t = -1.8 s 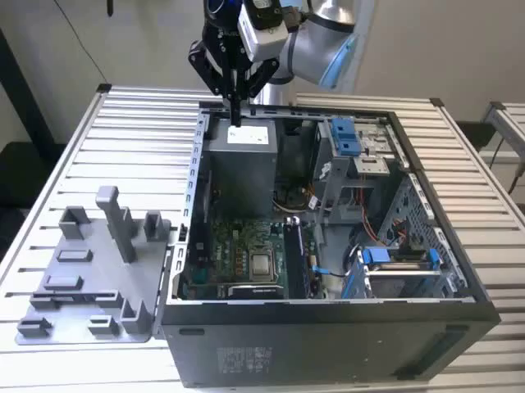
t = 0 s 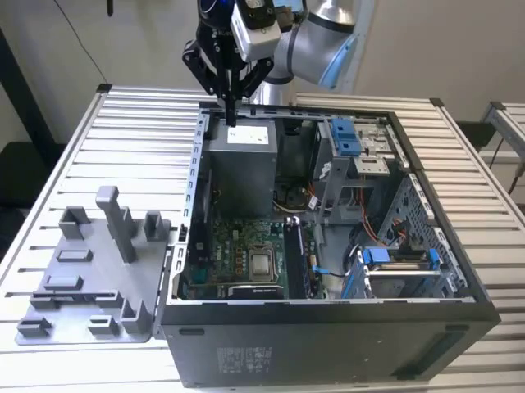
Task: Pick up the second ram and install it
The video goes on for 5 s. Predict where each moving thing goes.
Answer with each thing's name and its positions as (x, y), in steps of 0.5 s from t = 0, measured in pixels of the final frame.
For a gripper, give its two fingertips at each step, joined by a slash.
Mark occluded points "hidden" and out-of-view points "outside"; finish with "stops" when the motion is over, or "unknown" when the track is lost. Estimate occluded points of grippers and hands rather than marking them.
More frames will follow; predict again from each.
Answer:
black two-finger gripper: (229, 126)/(234, 126) (222, 126)/(227, 126) (214, 126)/(219, 126) (207, 126)/(212, 126) (199, 125)/(204, 125) (192, 125)/(197, 125) (185, 125)/(189, 125) (177, 125)/(182, 125) (169, 125)/(174, 125) (160, 125)/(165, 125) (152, 125)/(157, 125)

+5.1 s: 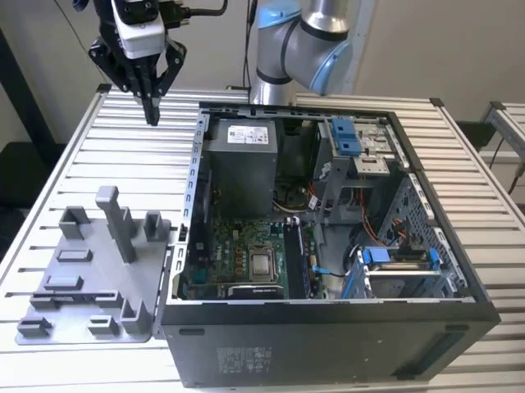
black two-finger gripper: (150, 124)/(155, 124) (142, 124)/(146, 124) (133, 124)/(138, 124) (123, 124)/(128, 124) (112, 124)/(117, 124) (102, 124)/(107, 124) (91, 124)/(96, 124) (80, 123)/(85, 123) (72, 123)/(77, 123) (68, 123)/(73, 123) (64, 123)/(69, 123)

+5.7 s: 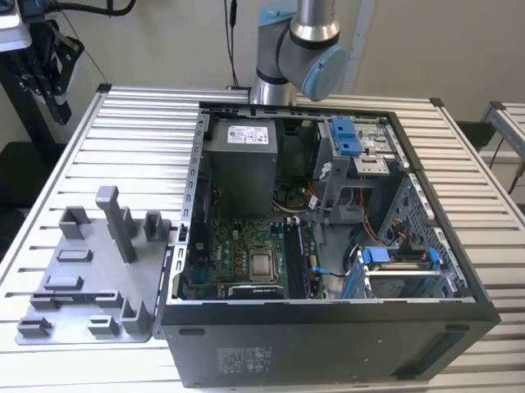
black two-finger gripper: (59, 124)/(64, 124) (58, 126)/(63, 126) (56, 128)/(61, 128) (54, 131)/(59, 131) (51, 137)/(56, 137) (47, 142)/(52, 142) (44, 149)/(49, 149) (41, 155)/(46, 155) (38, 161)/(42, 161) (34, 167)/(39, 167) (31, 173)/(36, 173)

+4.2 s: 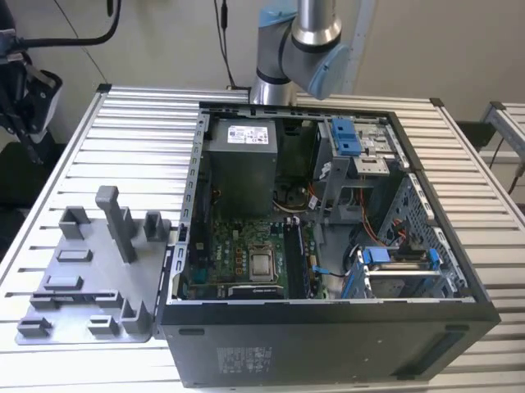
black two-finger gripper: (36, 163)/(41, 163) (33, 169)/(38, 169) (30, 176)/(35, 176) (27, 180)/(32, 180) (26, 181)/(31, 181) stops

